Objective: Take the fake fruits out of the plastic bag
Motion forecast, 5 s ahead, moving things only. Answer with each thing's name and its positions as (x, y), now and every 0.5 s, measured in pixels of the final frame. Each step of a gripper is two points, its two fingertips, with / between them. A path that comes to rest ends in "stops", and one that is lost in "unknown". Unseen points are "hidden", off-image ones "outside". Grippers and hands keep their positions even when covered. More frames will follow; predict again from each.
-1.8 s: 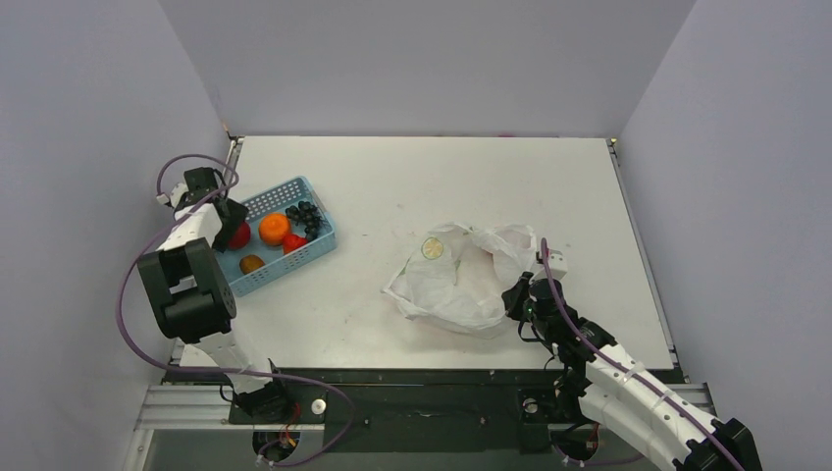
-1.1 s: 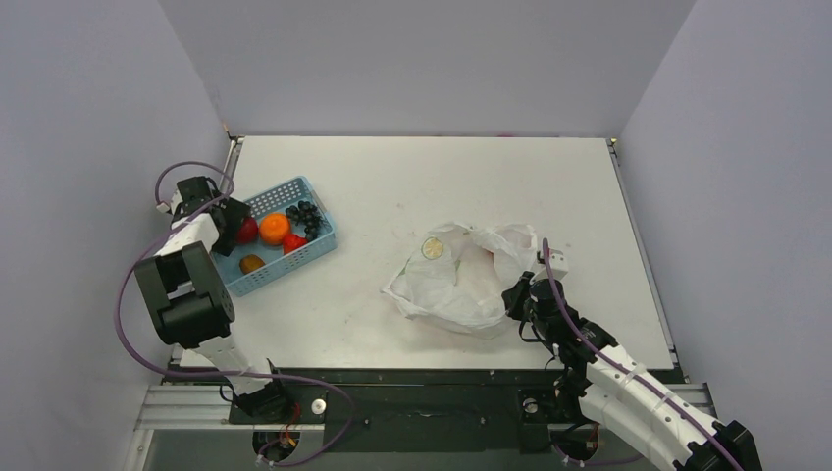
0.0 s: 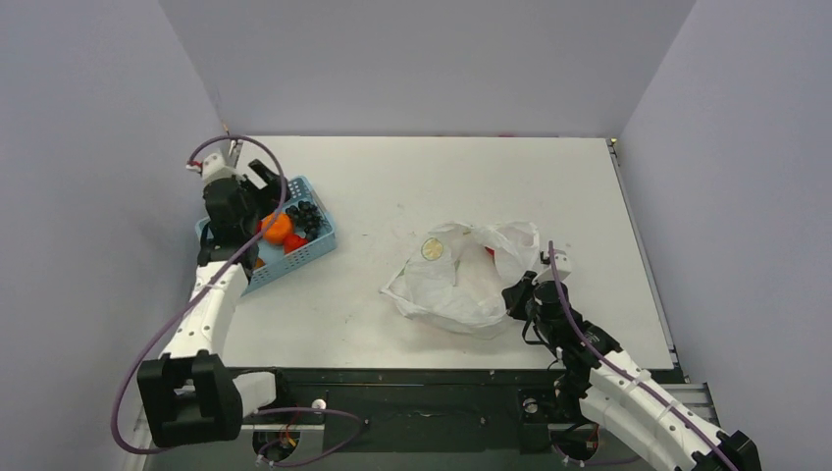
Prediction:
white plastic bag: (463, 277) (466, 278) (468, 278) (464, 286) (460, 295) (466, 296) (473, 295) (477, 293) (470, 296) (464, 297) (463, 294)
red-orange mango: (495, 254) (495, 254) (494, 256) (486, 265) (477, 274) (484, 274) (487, 269) hidden (485, 267) stops
robot's left gripper: (253, 197)/(283, 179) (398, 252)/(423, 255) (471, 271)/(486, 273) (464, 276)/(479, 275) (450, 282)/(471, 280) (461, 273)/(486, 272) (465, 269)/(493, 271) (484, 264)/(505, 268) (478, 270)/(483, 271) (467, 259)/(480, 261) (476, 273)/(490, 264)
robot's right gripper: (503, 291)/(505, 291) (504, 292)/(506, 292) (504, 292)/(506, 292) (497, 291)/(499, 291) (489, 299)/(491, 299) (505, 314)/(507, 314) (505, 310)/(507, 311) (502, 310)/(504, 311) (503, 310)/(505, 310) (504, 307)/(506, 307) (503, 299)/(505, 299)

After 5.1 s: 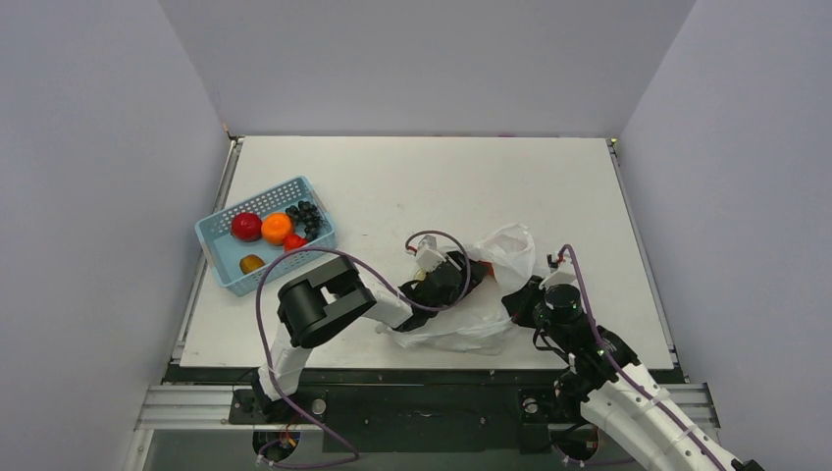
white plastic bag: (463, 294) (466, 289) (471, 282) (452, 285) (433, 288) (436, 281) (438, 274) (441, 269) (444, 264) (448, 260) (454, 267)
red-orange mango: (486, 268) hidden hidden hidden (446, 271) (455, 263) (464, 255) (468, 251) hidden hidden (488, 254)
robot's left gripper: (474, 277)/(487, 266) (479, 269)/(485, 253) (485, 250)/(487, 244) (428, 257)/(438, 249) (422, 257)/(439, 250) (440, 255)/(462, 254) (445, 259)/(469, 263) (450, 249)/(475, 257) (456, 236)/(482, 250) (471, 238)/(489, 250) (473, 246)/(491, 256)
robot's right gripper: (503, 299)/(505, 299) (500, 298)/(502, 299) (501, 294)/(503, 295) (488, 297)/(490, 297) (476, 308)/(502, 312) (463, 281)/(495, 278) (487, 283)/(490, 283) (488, 283)/(491, 283) (486, 283)/(488, 283) (490, 283)/(492, 283) (499, 282)/(501, 282)

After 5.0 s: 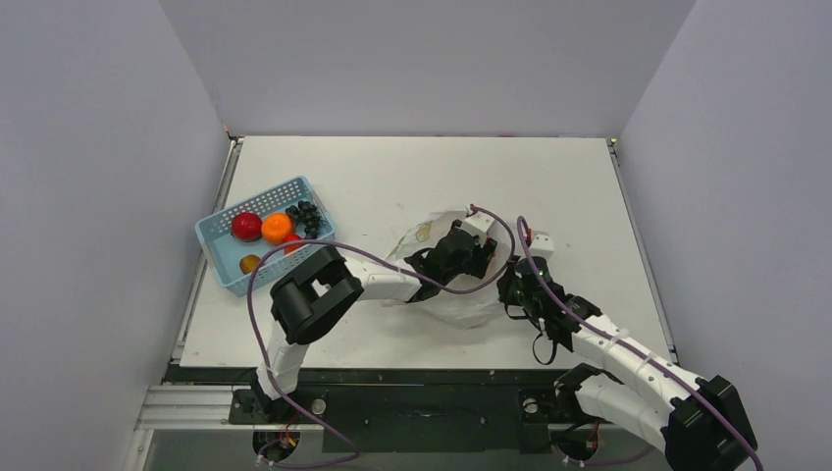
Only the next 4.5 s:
white plastic bag: (454, 268) (468, 255) (511, 247) (536, 243) (534, 245) (532, 247) (532, 248) (534, 251) stops
red-orange mango: (487, 254) (484, 259) (442, 245) (322, 208) (284, 224) (247, 240) (231, 248) (230, 251) stops
robot's left gripper: (472, 246)/(490, 256) (464, 269)/(481, 277) (431, 251)/(449, 255) (302, 232)/(321, 222) (228, 264)/(241, 246) (228, 265)/(240, 248) (218, 257)/(231, 237) (217, 245)/(231, 224) (235, 220)/(260, 196) (234, 184)/(264, 173)
robot's right gripper: (498, 282)/(500, 282) (522, 275)/(524, 276) (545, 276)/(548, 277) (563, 280)/(565, 282) (563, 281)/(565, 283) (562, 280)/(564, 282) (562, 283)/(563, 284) (559, 268)/(578, 283) (570, 252)/(607, 280) (612, 245)/(657, 270)

